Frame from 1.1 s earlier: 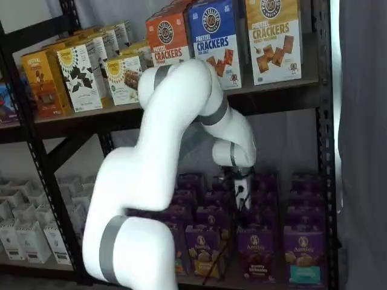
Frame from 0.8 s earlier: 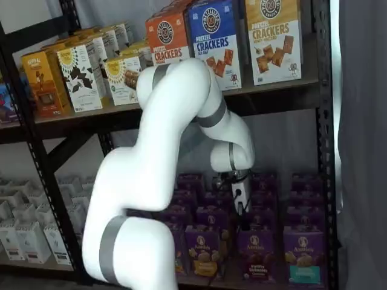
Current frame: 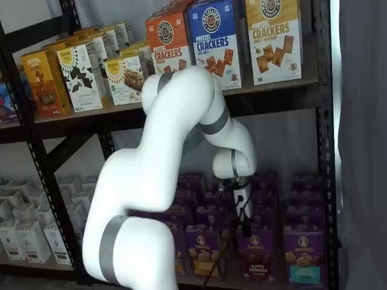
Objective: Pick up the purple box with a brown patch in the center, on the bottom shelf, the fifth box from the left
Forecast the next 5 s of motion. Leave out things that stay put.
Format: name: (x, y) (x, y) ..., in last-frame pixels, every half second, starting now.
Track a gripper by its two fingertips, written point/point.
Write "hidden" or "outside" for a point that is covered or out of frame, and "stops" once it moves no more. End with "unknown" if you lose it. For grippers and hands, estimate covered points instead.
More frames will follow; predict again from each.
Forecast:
gripper: (247, 233)/(249, 214) (249, 233)/(251, 215) (252, 238)/(254, 220) (252, 243)/(254, 225) (253, 246)/(255, 228) (254, 246)/(256, 230) (254, 243)/(255, 232) (254, 243)/(256, 233) (254, 242)/(255, 235) stops

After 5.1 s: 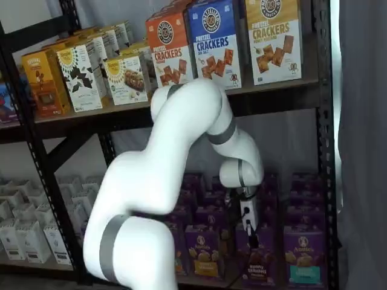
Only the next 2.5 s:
purple box with brown patch: (255, 254) (252, 258) (245, 260) (236, 264) (224, 266) (212, 262)
gripper: (254, 243)/(255, 237) (252, 248)/(253, 242) (244, 249)/(245, 242) (236, 254)/(237, 247) (222, 255)/(223, 248) (207, 252)/(209, 244)

